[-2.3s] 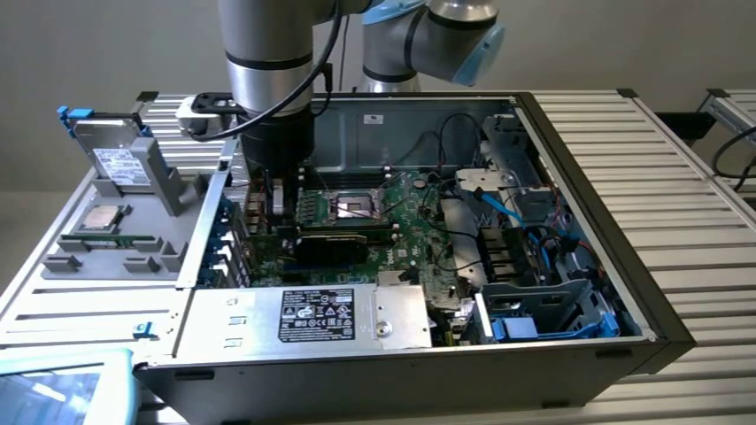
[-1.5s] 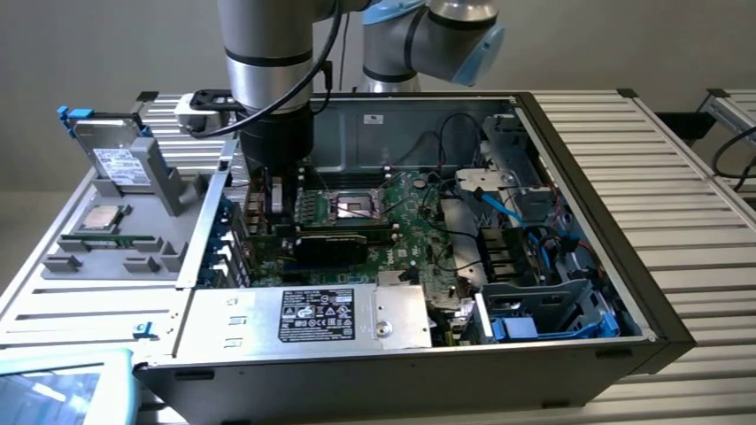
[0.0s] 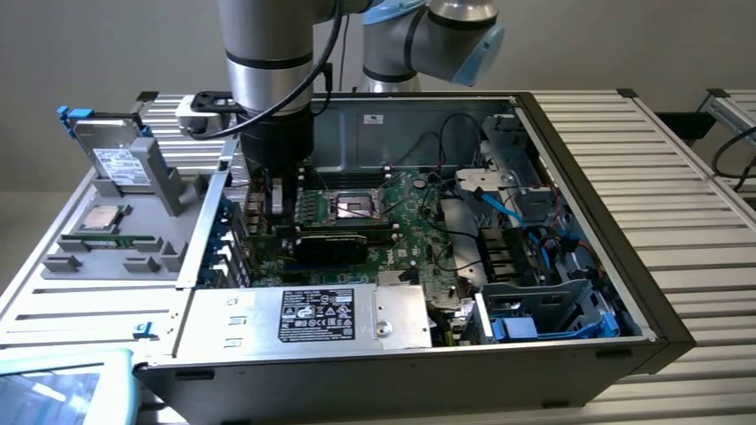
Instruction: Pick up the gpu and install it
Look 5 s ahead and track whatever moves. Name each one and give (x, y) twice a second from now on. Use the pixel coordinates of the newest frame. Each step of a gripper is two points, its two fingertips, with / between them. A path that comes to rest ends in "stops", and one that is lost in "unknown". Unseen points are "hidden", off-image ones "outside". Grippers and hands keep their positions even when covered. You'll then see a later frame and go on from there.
gripper: (286, 234)/(286, 236) (287, 236)/(286, 237) (287, 237)/(287, 238) (287, 237)/(287, 238) (287, 237)/(287, 238) (285, 231)/(285, 232) (285, 229)/(285, 230) (289, 229)/(289, 230) (306, 228)/(306, 229) (323, 227)/(323, 228) (339, 227)/(339, 228)

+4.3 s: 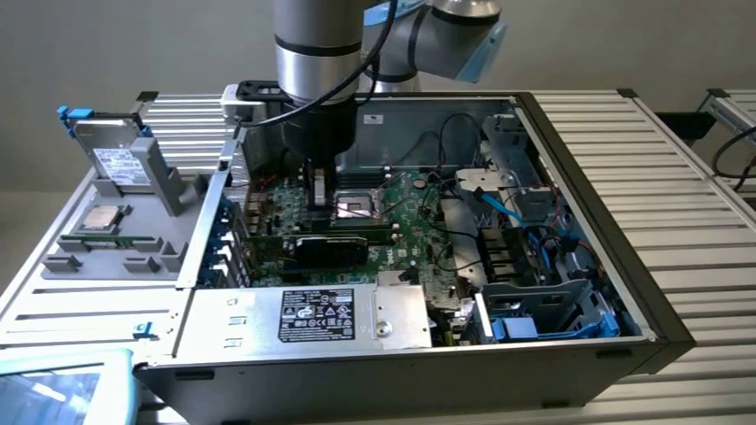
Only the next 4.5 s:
gripper: (317, 228)/(317, 229) (333, 227)/(334, 228) (340, 227)/(340, 228) (340, 228)/(340, 229) stops

